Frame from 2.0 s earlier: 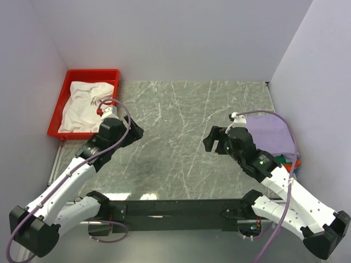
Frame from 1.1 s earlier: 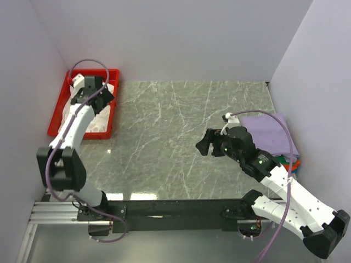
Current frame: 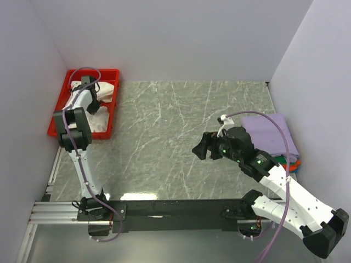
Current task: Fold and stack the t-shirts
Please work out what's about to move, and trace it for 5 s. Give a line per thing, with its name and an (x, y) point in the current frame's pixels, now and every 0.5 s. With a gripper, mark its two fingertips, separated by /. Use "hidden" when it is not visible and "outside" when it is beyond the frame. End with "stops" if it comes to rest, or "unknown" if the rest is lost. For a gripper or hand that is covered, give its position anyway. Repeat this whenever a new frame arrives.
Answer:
white t-shirt with red print: (89, 107) (92, 86) (112, 74) (166, 122) (169, 125) (169, 125) (169, 125) (173, 123) (179, 122) stops
robot's left gripper: (94, 113)/(94, 113) (82, 69)/(82, 69) (106, 28)/(106, 28) (162, 94)/(170, 92) (154, 123)/(164, 119) (150, 154)/(160, 151) (153, 156)/(163, 153) (166, 151)/(178, 148) (176, 144)/(177, 144) (155, 142)/(155, 142) (126, 120)/(126, 120)
robot's right gripper: (193, 150)/(207, 147) (191, 150)/(204, 148) (191, 150)/(204, 148) (194, 146)/(208, 144) (194, 141)/(207, 143) (169, 132)/(180, 134) (172, 132)/(174, 132) (185, 122)/(185, 122) (190, 117)/(190, 117) (204, 105)/(204, 105) (219, 99)/(219, 99)

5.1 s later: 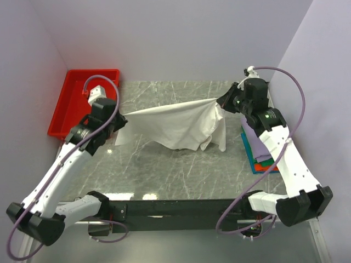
white t-shirt with red print: (178, 123) (178, 105) (179, 114) (162, 149) (163, 148) (163, 148) (163, 148) (164, 147) (164, 147) (165, 146) (171, 141)
robot's left gripper: (123, 117)/(123, 117) (126, 87)/(126, 87) (116, 80)/(116, 80) (129, 115)/(139, 111) (122, 173)/(128, 167) (119, 177)/(124, 169) (122, 175)/(126, 170) (124, 163)/(124, 163) (124, 161)/(124, 161) (123, 153)/(123, 153) (94, 113)/(94, 113)
robot's right gripper: (219, 100)/(219, 100) (231, 79)/(231, 79) (226, 104)/(226, 104) (198, 129)/(203, 131) (204, 140)/(210, 143) (206, 142)/(211, 144) (206, 151)/(213, 154) (207, 174)/(214, 178) (206, 182)/(211, 187) (207, 176)/(207, 176) (237, 117)/(237, 117)

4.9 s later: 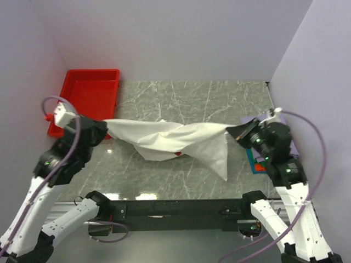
white t-shirt with red print: (175, 141) (156, 138) (170, 89) (178, 57) (179, 112) (180, 116) (180, 116) (180, 116) (180, 115) (179, 119) (179, 124)
robot's left gripper: (105, 122)/(105, 122) (83, 93)/(83, 93) (96, 32)/(96, 32) (93, 45)/(93, 45) (114, 133)/(119, 123) (119, 149)/(125, 140) (117, 158)/(121, 151) (119, 152)/(119, 152) (118, 150)/(118, 150) (112, 146)/(112, 146) (107, 149)/(107, 149)
robot's right gripper: (227, 129)/(227, 129) (244, 101)/(244, 101) (241, 41)/(241, 41) (248, 52)/(248, 52) (228, 125)/(233, 132) (229, 141)/(236, 148) (229, 151)/(235, 158) (229, 155)/(236, 161) (231, 158)/(231, 158) (236, 153)/(236, 153) (238, 159)/(238, 159)

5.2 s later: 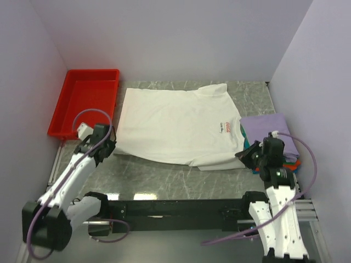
white t-shirt with red print: (179, 126) (180, 122) (180, 119) stops
robot's left gripper: (110, 147)/(110, 147) (119, 127)/(119, 127) (117, 126)/(117, 126) (118, 124)/(118, 124) (116, 124)/(123, 116) (125, 125)/(133, 117) (127, 131)/(134, 123) (126, 133)/(134, 125) stops
robot's right gripper: (236, 155)/(236, 155) (231, 132)/(231, 132) (232, 126)/(232, 126) (233, 125)/(233, 125) (230, 121)/(235, 127) (224, 140)/(229, 145) (218, 145)/(224, 151) (219, 144)/(220, 144) (216, 139)/(220, 143) (215, 142)/(219, 146) (215, 146)/(215, 146)

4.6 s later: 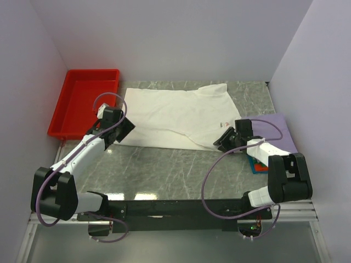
robot's right gripper: (214, 143)/(218, 148) (215, 144)/(215, 144) (213, 122)/(213, 122) (206, 109)/(207, 110) (206, 110)/(211, 113) (212, 115)/(217, 117) (214, 106)/(218, 108) (215, 115)/(220, 117) (217, 115)/(220, 116) (213, 108)/(216, 109) (212, 108)/(219, 111)

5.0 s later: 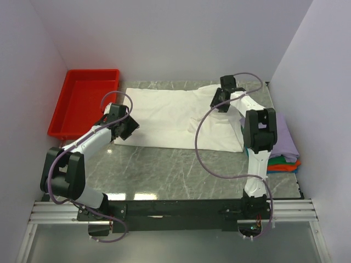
robot's left gripper: (131, 133)/(138, 127) (131, 133)/(138, 127) (132, 134)/(138, 127) (132, 134)/(139, 127) (128, 133)/(134, 125) (128, 134)/(135, 127) (129, 135)/(135, 127) (129, 135)/(135, 127) (129, 135)/(135, 127) (129, 136)/(135, 129) (124, 139)/(129, 132)
robot's right gripper: (212, 108)/(219, 111) (218, 109)/(221, 111) (207, 112)/(210, 113) (202, 111)/(208, 113) (203, 111)/(213, 113) (225, 106)/(232, 109) (221, 110)/(225, 113) (221, 109)/(221, 109) (220, 104)/(221, 105) (223, 108)/(231, 113) (217, 137)/(224, 142)

